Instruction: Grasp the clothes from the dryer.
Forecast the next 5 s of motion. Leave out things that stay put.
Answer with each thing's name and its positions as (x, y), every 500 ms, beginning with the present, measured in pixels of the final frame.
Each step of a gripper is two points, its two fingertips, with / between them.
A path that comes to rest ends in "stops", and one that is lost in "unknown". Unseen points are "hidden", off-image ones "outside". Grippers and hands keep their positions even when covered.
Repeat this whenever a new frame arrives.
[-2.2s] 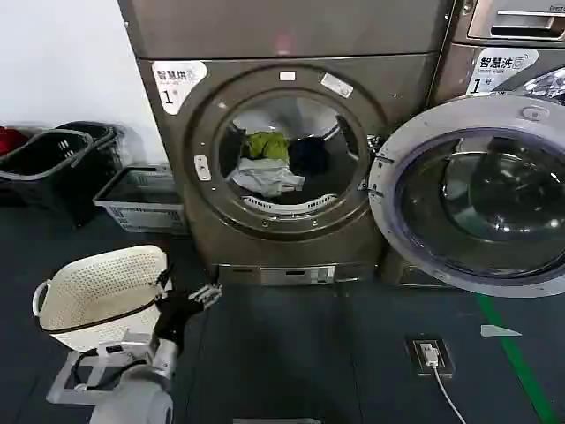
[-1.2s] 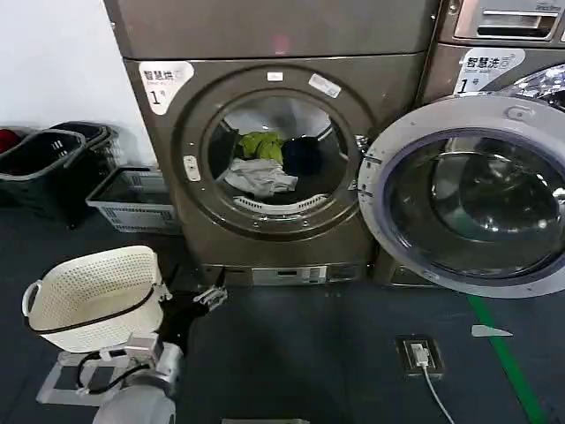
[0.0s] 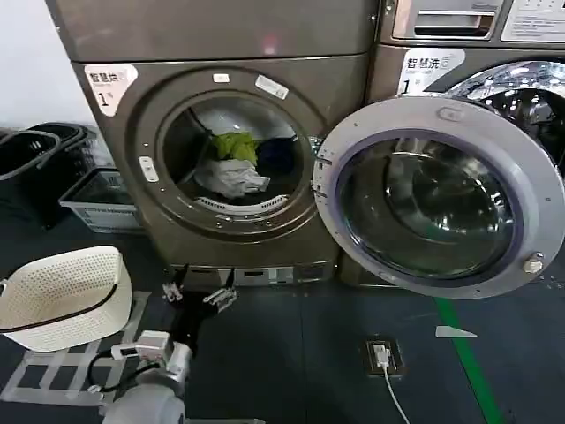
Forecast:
light grey garment: (230, 178) (233, 179) (231, 185) (230, 192) (230, 198) (227, 207) (224, 216) (222, 225) (220, 234) (219, 242) (219, 249)
black two-finger gripper: (187, 263)/(233, 268) (187, 262)/(233, 266) (187, 261)/(233, 265) (186, 261)/(232, 265) (187, 260)/(232, 265) (187, 260)/(233, 264) (187, 261)/(233, 265) (187, 261)/(232, 265) (187, 261)/(232, 265) (191, 254)/(235, 258) (198, 244)/(241, 248)

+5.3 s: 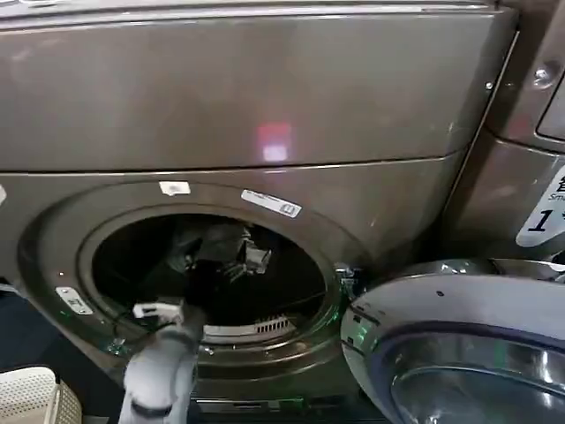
light grey garment: (219, 253) (219, 253) (219, 253) (219, 253) (219, 253) (219, 253) (219, 253) (219, 254) (224, 252) (248, 246) (264, 233)
black two-finger gripper: (202, 238)/(244, 241) (192, 224)/(231, 226) (199, 213)/(234, 215) (205, 208)/(239, 211) (210, 206)/(242, 211) (214, 219)/(246, 224) (206, 226)/(237, 231) (213, 232)/(233, 235) (224, 231)/(231, 233) (241, 219)/(246, 220) (252, 198)/(257, 200)

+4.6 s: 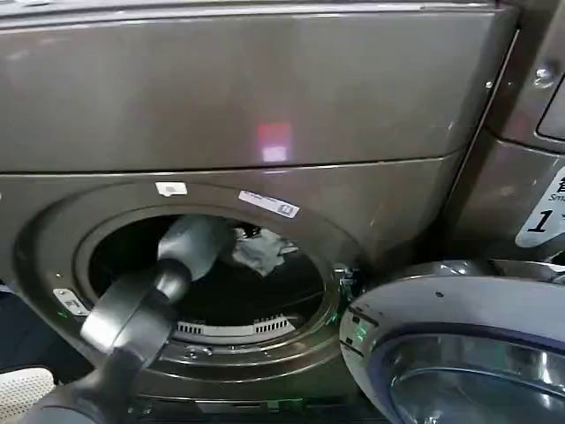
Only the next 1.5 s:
light grey garment: (253, 245) (264, 234) (260, 240) (253, 248)
black two-finger gripper: (245, 216)/(250, 217) (250, 198)/(255, 200) (242, 203)/(248, 205) (237, 213)/(242, 215)

